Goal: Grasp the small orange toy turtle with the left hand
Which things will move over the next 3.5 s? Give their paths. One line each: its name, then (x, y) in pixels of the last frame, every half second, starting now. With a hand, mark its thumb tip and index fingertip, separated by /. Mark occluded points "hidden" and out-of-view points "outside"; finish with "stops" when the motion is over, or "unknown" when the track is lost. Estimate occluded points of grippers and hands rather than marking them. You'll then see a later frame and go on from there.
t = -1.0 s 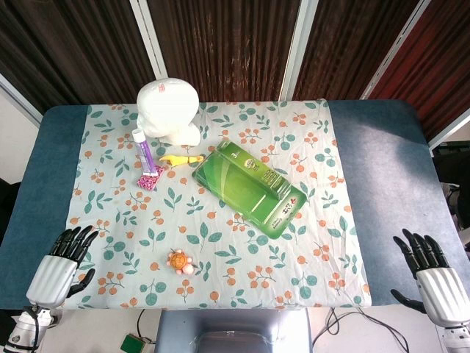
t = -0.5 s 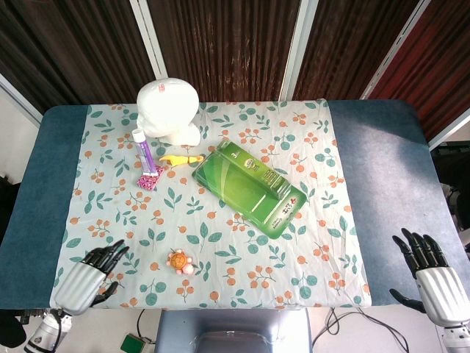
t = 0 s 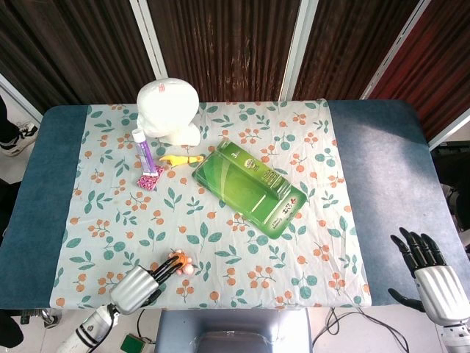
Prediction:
left robot hand: (161, 291)/(182, 265) (175, 277)/(195, 253) (179, 270)/(186, 258) (181, 269)/(188, 258) (181, 270)/(191, 256) (179, 269)/(186, 257) (179, 271)/(188, 256) (171, 274)/(191, 249)
right robot hand: (389, 289)/(391, 235) (391, 290)/(394, 235) (394, 289)/(398, 235) stops

